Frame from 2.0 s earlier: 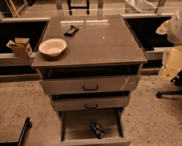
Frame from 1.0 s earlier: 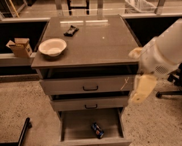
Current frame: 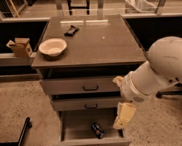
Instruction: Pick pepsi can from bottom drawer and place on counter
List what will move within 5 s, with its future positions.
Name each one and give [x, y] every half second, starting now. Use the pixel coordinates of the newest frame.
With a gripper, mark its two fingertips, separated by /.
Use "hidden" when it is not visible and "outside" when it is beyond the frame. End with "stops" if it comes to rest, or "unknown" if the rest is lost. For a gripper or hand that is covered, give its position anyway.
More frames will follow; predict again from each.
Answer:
robot gripper with yellow fingers: [116, 128]/[113, 81] [109, 127]/[110, 88] [107, 126]/[109, 90] [104, 126]/[108, 92] [98, 129]/[103, 98] [95, 133]/[99, 103] [94, 136]/[98, 107] [92, 136]/[97, 110] [91, 136]/[96, 113] [91, 137]/[97, 117] [92, 137]/[99, 117]

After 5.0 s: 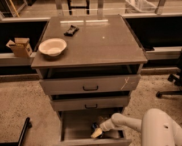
blue pepsi can: [98, 130] [98, 130] [97, 131] [98, 131] [100, 129] [102, 127] [106, 126] [104, 123] [101, 122] [92, 123] [91, 122]
robot gripper with yellow fingers: [92, 137]/[99, 117] [92, 135]/[98, 118] [91, 133]/[95, 120] [92, 132]/[94, 122] [94, 131]/[95, 120] [96, 130]/[96, 119] [101, 131]/[100, 119] [99, 129]/[96, 115] [96, 128]/[92, 113] [87, 129]/[79, 114] [86, 128]/[78, 113]

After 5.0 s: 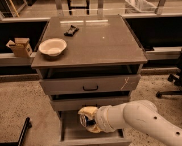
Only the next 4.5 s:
blue pepsi can: [91, 122] [98, 105] [107, 80] [111, 61] [113, 55] [106, 46] [99, 34] [100, 35] [102, 37] [103, 40]
robot gripper with yellow fingers: [86, 128]/[78, 113] [93, 111]/[84, 96] [102, 87]/[93, 72] [105, 69]/[98, 53] [107, 63]/[100, 46] [100, 55]/[93, 37] [94, 43]/[88, 25] [93, 42]/[90, 26] [94, 42]/[92, 27] [95, 46]/[92, 30]

